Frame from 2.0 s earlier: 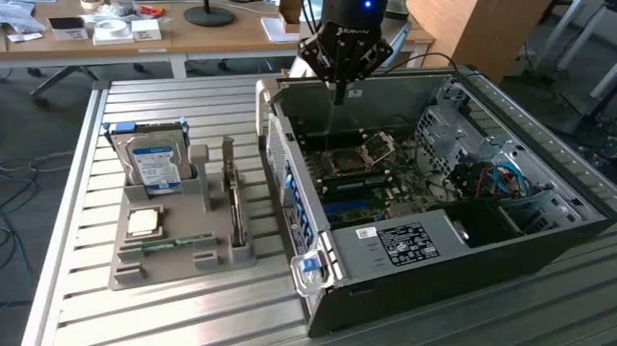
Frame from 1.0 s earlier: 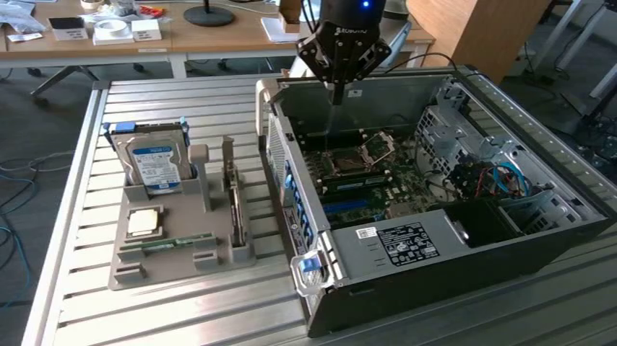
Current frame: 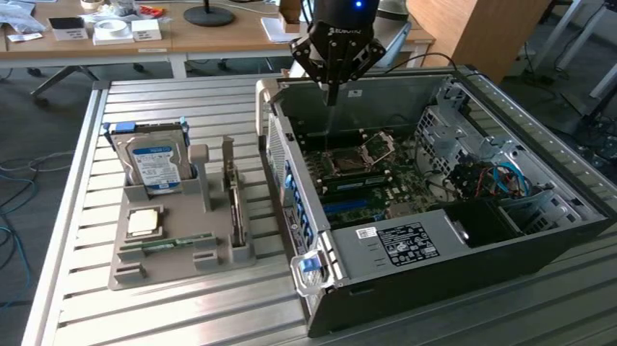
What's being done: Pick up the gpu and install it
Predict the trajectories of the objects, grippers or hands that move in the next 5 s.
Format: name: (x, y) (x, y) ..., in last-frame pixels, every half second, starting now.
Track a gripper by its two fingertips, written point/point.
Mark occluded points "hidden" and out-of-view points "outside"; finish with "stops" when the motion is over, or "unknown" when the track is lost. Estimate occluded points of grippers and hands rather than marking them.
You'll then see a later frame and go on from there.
gripper: (329, 102)/(329, 102) (327, 102)/(326, 102) (325, 102)/(324, 102) (323, 102)/(323, 102) (321, 102)/(321, 102) (318, 103)/(317, 103) (314, 103)/(313, 103) (309, 103)/(309, 103) (305, 104)/(304, 104) (301, 104)/(301, 104) (298, 104)/(298, 104)

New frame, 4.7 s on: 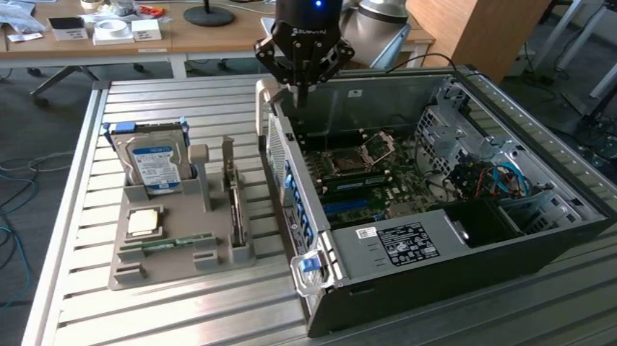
gripper: (300, 104)/(300, 104) (297, 104)/(297, 105) (293, 105)/(293, 105) (289, 105)/(289, 105) (286, 106)/(285, 106) (282, 106)/(282, 106) (279, 106)/(279, 106) (276, 106)/(275, 106) (272, 107)/(271, 107) (267, 107)/(266, 107) (260, 108)/(260, 108)

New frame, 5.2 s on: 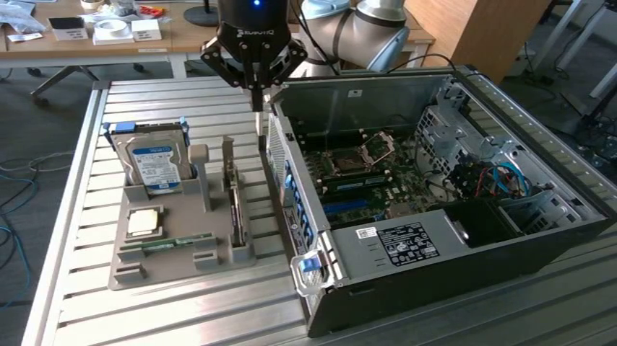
gripper: (257, 108)/(257, 108) (251, 109)/(251, 109) (247, 109)/(246, 109) (246, 109)/(246, 109) (246, 110)/(245, 110) (243, 110)/(242, 110) (240, 110)/(239, 110) (237, 111)/(237, 111) (234, 111)/(234, 111) (230, 112)/(230, 112) (229, 112)/(228, 112)

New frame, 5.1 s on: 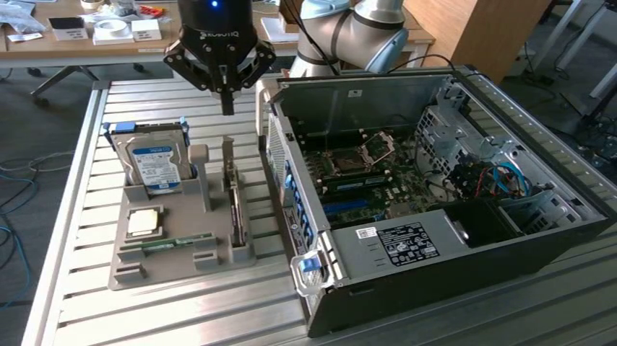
gripper: (229, 112)/(228, 112) (229, 116)/(229, 116) (230, 122)/(229, 122) (230, 128)/(229, 128) (228, 134)/(228, 134) (225, 135)/(225, 135) (223, 138)/(223, 138) (221, 142)/(221, 142) stops

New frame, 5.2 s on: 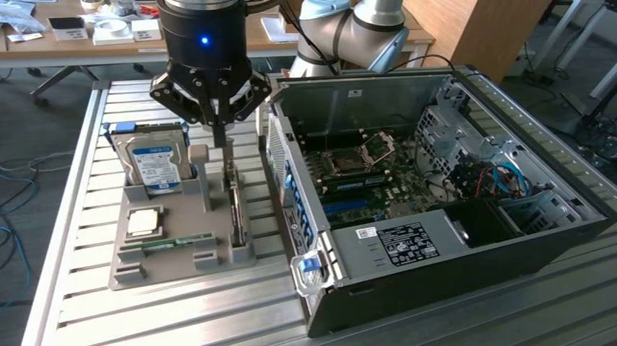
gripper: (222, 144)/(221, 144) (222, 144)/(221, 144) (222, 144)/(221, 144) (222, 143)/(221, 144) (232, 143)/(211, 144) (236, 142)/(206, 144) (236, 142)/(206, 145) (237, 147)/(207, 149) (237, 151)/(207, 153) stops

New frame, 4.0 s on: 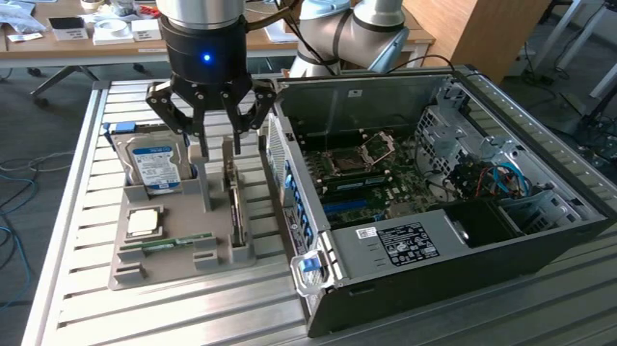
gripper: (237, 151)/(207, 153) (237, 151)/(207, 153) (237, 152)/(208, 154) (237, 156)/(208, 158) (238, 160)/(209, 162) (238, 164)/(210, 166) (238, 167)/(210, 170) (238, 170)/(211, 173) (239, 173)/(211, 176) stops

